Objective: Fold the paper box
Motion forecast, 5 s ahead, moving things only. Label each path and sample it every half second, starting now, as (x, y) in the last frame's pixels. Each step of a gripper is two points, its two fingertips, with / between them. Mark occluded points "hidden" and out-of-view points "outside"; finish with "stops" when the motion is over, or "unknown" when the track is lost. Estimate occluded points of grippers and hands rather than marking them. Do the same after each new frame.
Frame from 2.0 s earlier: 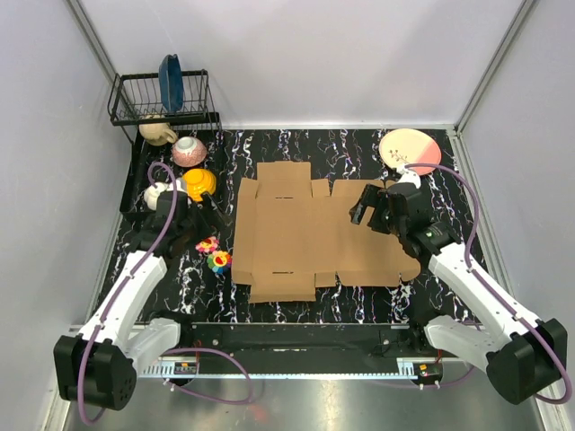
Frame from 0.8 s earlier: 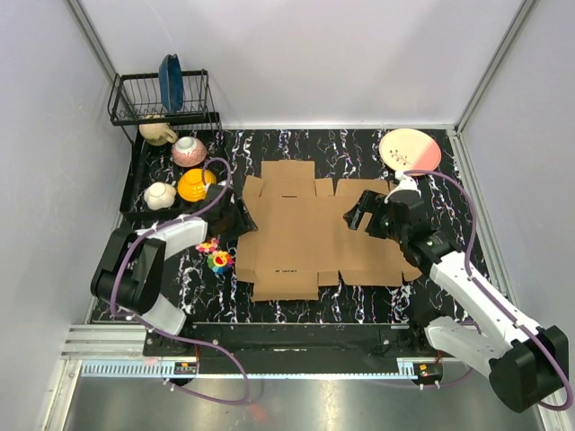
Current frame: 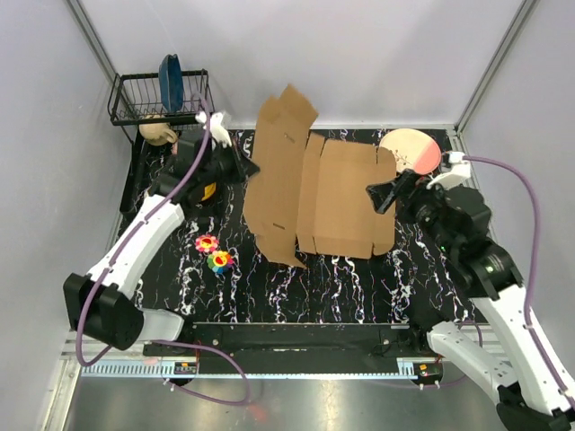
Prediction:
brown cardboard box blank: (314, 187) (346, 190) (346, 231) (335, 245) (334, 245) (334, 245) (339, 227) (343, 208) (316, 240) (322, 264) (322, 268)
robot's left gripper: (259, 168)/(259, 168) (289, 170)/(289, 170) (316, 157)/(316, 157) (271, 131)/(290, 121) (237, 218)/(261, 201) (236, 245)/(256, 228) (253, 227)/(253, 227) (282, 153)/(282, 153) (258, 168)/(258, 168) (272, 189)/(276, 188) (231, 166)/(251, 161)
robot's right gripper: (370, 187)/(397, 192) (419, 174)/(449, 180) (423, 185)/(453, 190) (395, 197)/(425, 201) (372, 200)/(401, 205) (365, 202)/(392, 207) (371, 204)/(398, 209) (393, 186)/(424, 190) (392, 195)/(422, 199) (379, 208)/(408, 213) (364, 199)/(392, 205)

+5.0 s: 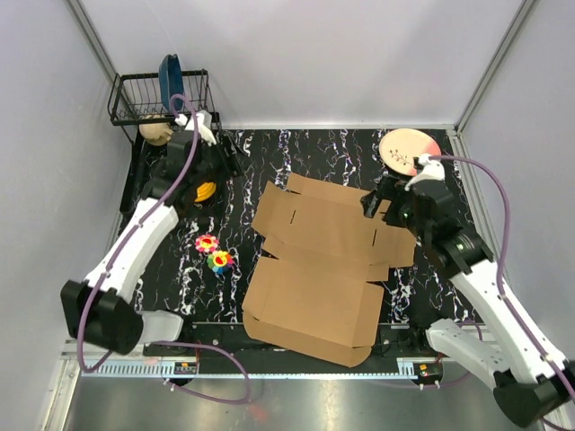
brown cardboard box blank: (322, 268) (322, 268) (322, 268) (322, 268) (322, 268) (319, 270) (322, 274) (323, 275) (324, 284) (326, 290) (327, 292)
robot's left gripper: (231, 167)/(252, 161) (262, 171)/(282, 166) (282, 169)/(300, 167) (284, 177)/(293, 177) (292, 182)/(297, 182) (288, 187)/(288, 187) (285, 194)/(285, 194) (285, 191)/(285, 191) (285, 201)/(285, 201) (286, 205)/(286, 205) (285, 208)/(285, 208)
robot's right gripper: (363, 199)/(391, 205) (340, 198)/(366, 202) (338, 210)/(362, 216) (340, 208)/(364, 214) (341, 210)/(366, 215) (341, 204)/(366, 210) (342, 186)/(366, 192) (334, 187)/(356, 180) (315, 195)/(328, 183) (300, 199)/(310, 186) (299, 204)/(307, 193)

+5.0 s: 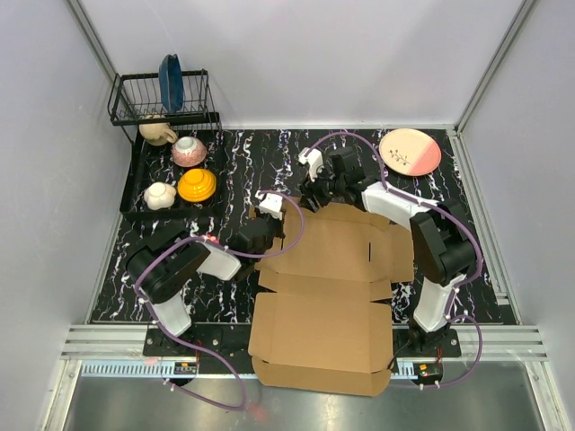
brown cardboard box blank: (327, 293) (327, 294) (324, 291) (290, 280) (296, 289) (296, 291) (301, 292) (303, 291) (304, 289) (304, 290) (310, 292)
robot's left gripper: (285, 208)/(285, 208) (284, 209)/(284, 209) (280, 207)/(285, 209) (251, 179)/(282, 180) (237, 214)/(259, 212) (244, 237)/(259, 235) (245, 250)/(260, 249) (252, 248)/(261, 248) (247, 248)/(268, 247) (259, 251)/(265, 251) (277, 258)/(277, 258)
robot's right gripper: (299, 204)/(307, 193) (302, 210)/(307, 203) (307, 208)/(307, 208) (316, 203)/(316, 203) (323, 212)/(323, 212) (322, 214)/(322, 214) (322, 214)/(322, 214) (324, 212)/(324, 212) stops

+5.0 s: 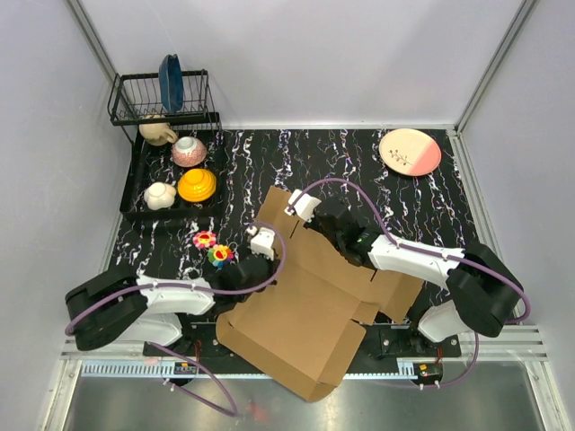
brown cardboard box blank: (311, 292) (309, 289) (309, 285) (314, 274) (322, 275) (315, 278) (318, 278) (324, 273) (324, 263) stops
robot's left gripper: (279, 259)/(279, 259) (277, 257)/(288, 261) (251, 230)/(281, 232) (227, 214)/(255, 206) (248, 202)/(265, 200) (254, 204)/(260, 204) (264, 204)/(269, 204) (262, 213)/(272, 213) (259, 201)/(272, 201) (249, 212)/(269, 211) (251, 207)/(270, 206)
robot's right gripper: (322, 209)/(322, 209) (323, 208)/(323, 208) (324, 202)/(324, 202) (320, 195)/(320, 195) (318, 201)/(318, 201) (317, 202)/(317, 202) (319, 205)/(319, 205) (317, 204)/(317, 204) (314, 193)/(314, 193) (317, 201)/(317, 201) (317, 202)/(317, 202)

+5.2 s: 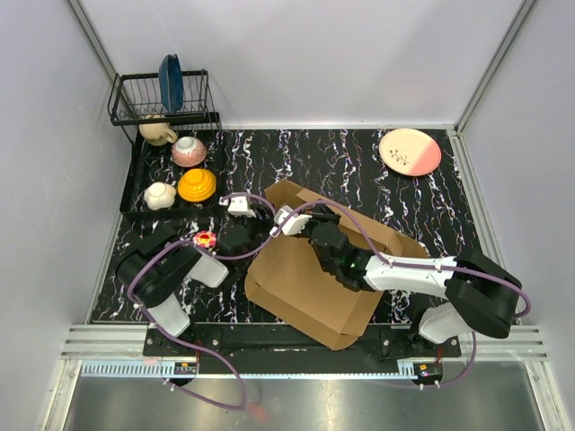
brown cardboard box blank: (327, 265) (327, 265) (327, 265) (327, 265) (327, 265) (328, 265) (318, 272) (314, 275) (320, 270) stops
robot's left gripper: (256, 203)/(272, 203) (269, 200)/(273, 200) (268, 183)/(278, 185) (253, 210)/(273, 212) (258, 206)/(274, 207) (269, 207)/(272, 207) (274, 207)/(274, 207) (276, 207)/(276, 207) (282, 206)/(283, 206) (273, 204)/(290, 205) (280, 193)/(285, 193)

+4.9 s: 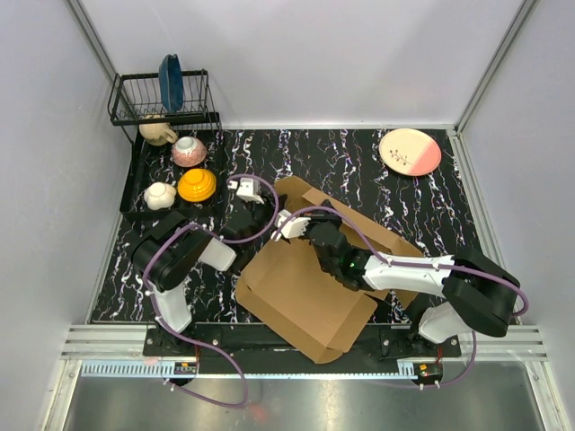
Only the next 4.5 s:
brown cardboard box blank: (323, 270) (324, 271) (327, 272) (330, 274) (344, 275) (355, 276) stops
robot's left gripper: (278, 193)/(285, 193) (280, 201)/(280, 201) (282, 209)/(282, 209) (294, 219)/(294, 219) (301, 222)/(301, 222) (299, 223)/(299, 223) (299, 223)/(299, 223) (297, 221)/(297, 221) (299, 223)/(300, 223) (303, 224)/(305, 225)
robot's right gripper: (326, 200)/(326, 200) (323, 199)/(323, 199) (323, 195)/(323, 195) (327, 199)/(327, 199) (333, 208)/(338, 202) (335, 214)/(346, 204) (340, 211)/(352, 200) (347, 209)/(349, 207) stops

